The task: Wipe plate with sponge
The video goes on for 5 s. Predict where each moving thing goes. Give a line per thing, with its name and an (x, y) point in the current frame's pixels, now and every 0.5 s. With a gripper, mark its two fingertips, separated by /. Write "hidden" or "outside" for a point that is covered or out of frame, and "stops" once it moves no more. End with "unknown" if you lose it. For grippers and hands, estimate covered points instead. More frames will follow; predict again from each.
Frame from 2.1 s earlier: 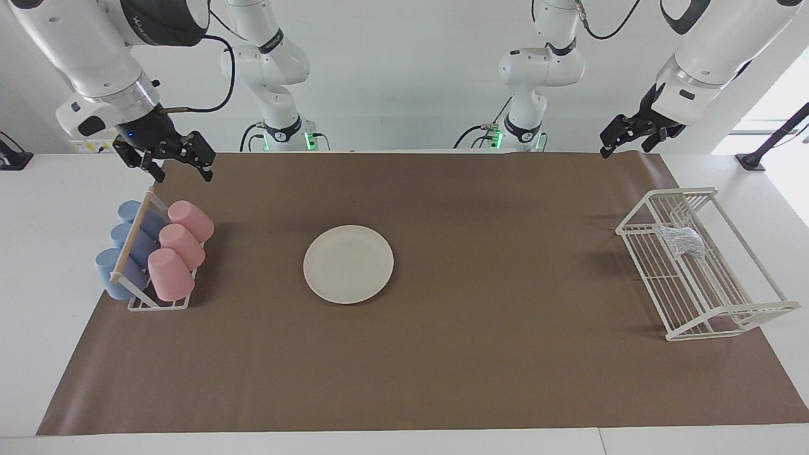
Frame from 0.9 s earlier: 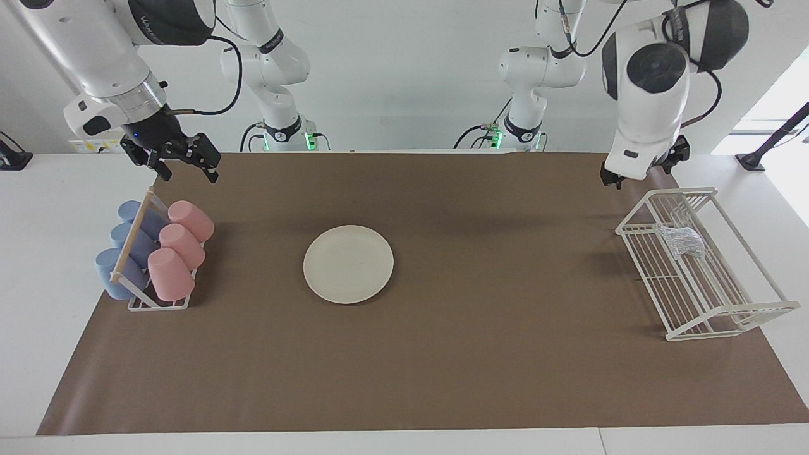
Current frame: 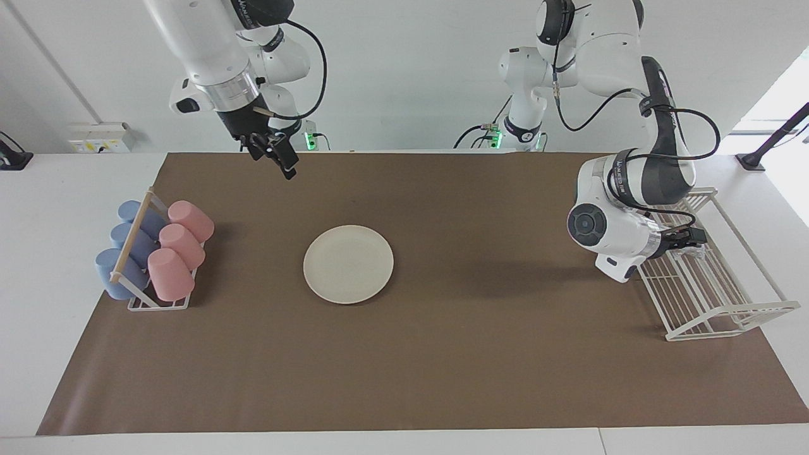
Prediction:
silver mesh sponge: (683, 240) (685, 241) (685, 241) hidden (574, 173) (520, 147) (477, 130) (451, 122) (445, 119) stops
robot's left gripper: (655, 252)/(698, 242) (671, 249)/(686, 246) (677, 248)/(680, 247) (628, 218)/(631, 217) (589, 174)/(591, 174) (537, 150)/(537, 151) (488, 133)/(488, 134) (458, 126)/(458, 128) (458, 121)/(458, 123) stops
robot's right gripper: (262, 159)/(292, 177) (309, 144)/(335, 166) (322, 143)/(345, 165) (326, 143)/(348, 166) (338, 138)/(350, 165) (356, 131)/(359, 161) (393, 121)/(396, 148) (415, 103)/(423, 129) (423, 109)/(431, 133) (428, 111)/(437, 134) (436, 119)/(441, 132)

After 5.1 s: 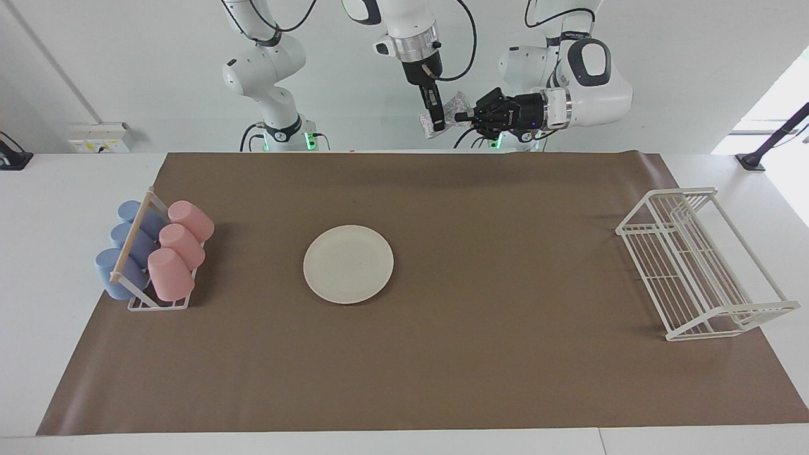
silver mesh sponge: (445, 115) (445, 115) (425, 150) (399, 195) (367, 227) (362, 242) (348, 251) (336, 257) (363, 253) (329, 267) (341, 265)
robot's left gripper: (457, 118)/(457, 120) (456, 117)/(456, 119) (462, 105)/(461, 132) (463, 108)/(465, 136) (474, 126)/(489, 149) (501, 138)/(526, 156) (524, 150)/(554, 162) (527, 152)/(558, 160) stops
robot's right gripper: (437, 120)/(441, 131) (438, 125)/(439, 128) (430, 130)/(431, 132) (395, 200)/(396, 202) (350, 241)/(351, 244) (357, 251)/(358, 253) (329, 263)/(330, 266) (332, 265)/(333, 267) (362, 261)/(364, 263) (323, 276)/(324, 278) (342, 270)/(344, 272)

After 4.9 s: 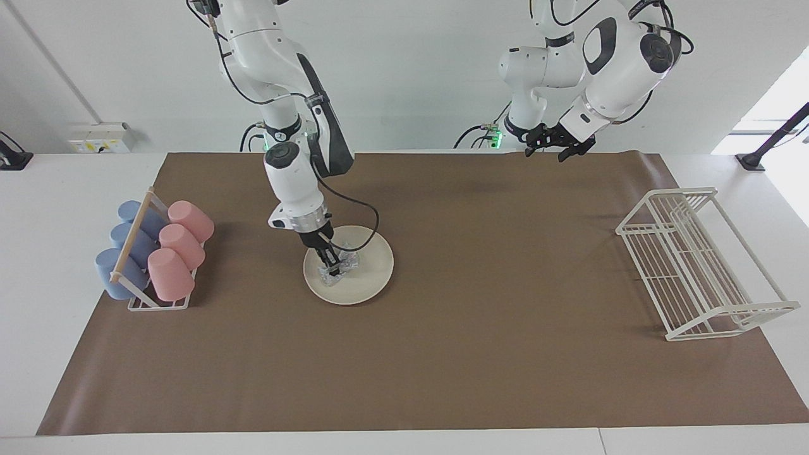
silver mesh sponge: (338, 267) (363, 254) (366, 202) (372, 139) (389, 129) (395, 128) (396, 128) (395, 128) (394, 128) (401, 137) (428, 157)
robot's left gripper: (528, 154)/(558, 159) (528, 155)/(559, 159) (528, 155)/(558, 159) (508, 138)/(523, 150) (483, 118)/(487, 138) (428, 123)/(436, 142) (415, 125)/(423, 139) (408, 130)/(409, 131) (409, 131)/(409, 131) (414, 135)/(415, 135) (443, 158)/(444, 159)
robot's right gripper: (335, 273)/(336, 275) (363, 262)/(364, 264) (360, 216)/(362, 219) (363, 146)/(364, 149) (389, 138)/(390, 141) (388, 138)/(390, 141) (388, 139)/(389, 141) (388, 139)/(389, 142) (385, 137)/(389, 145) (358, 132)/(379, 155) (288, 159)/(322, 172)

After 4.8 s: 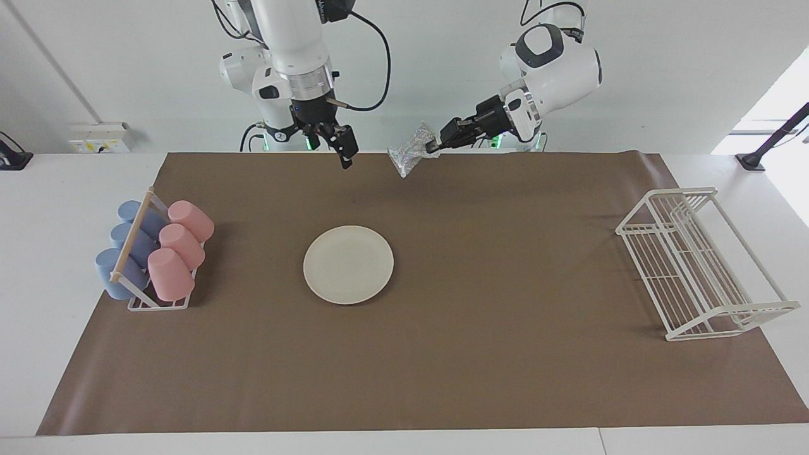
silver mesh sponge: (412, 150) (453, 167) (507, 172) (552, 178) (600, 181) (646, 194) (676, 223) (681, 232) stops
robot's left gripper: (430, 150)/(430, 150) (465, 167)/(466, 167) (515, 171)/(516, 171) (554, 177)/(556, 177) (597, 177)/(599, 176) (635, 194)/(637, 193) (667, 229)/(669, 228) (669, 234)/(671, 233) (670, 237)/(676, 234) (655, 245)/(690, 227) (648, 247)/(684, 229)
robot's right gripper: (316, 150)/(346, 167) (242, 172)/(283, 177) (209, 176)/(254, 172) (194, 176)/(241, 170) (176, 176)/(222, 171) (164, 175)/(211, 172) (165, 175)/(211, 172) (170, 174)/(216, 172) stops

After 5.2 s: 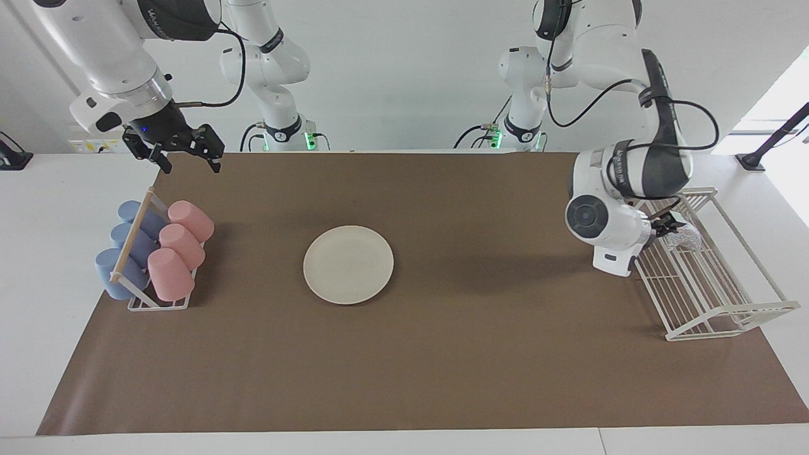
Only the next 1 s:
robot's left gripper: (636, 248)/(674, 228) (625, 208)/(660, 188) (609, 165)/(645, 155)

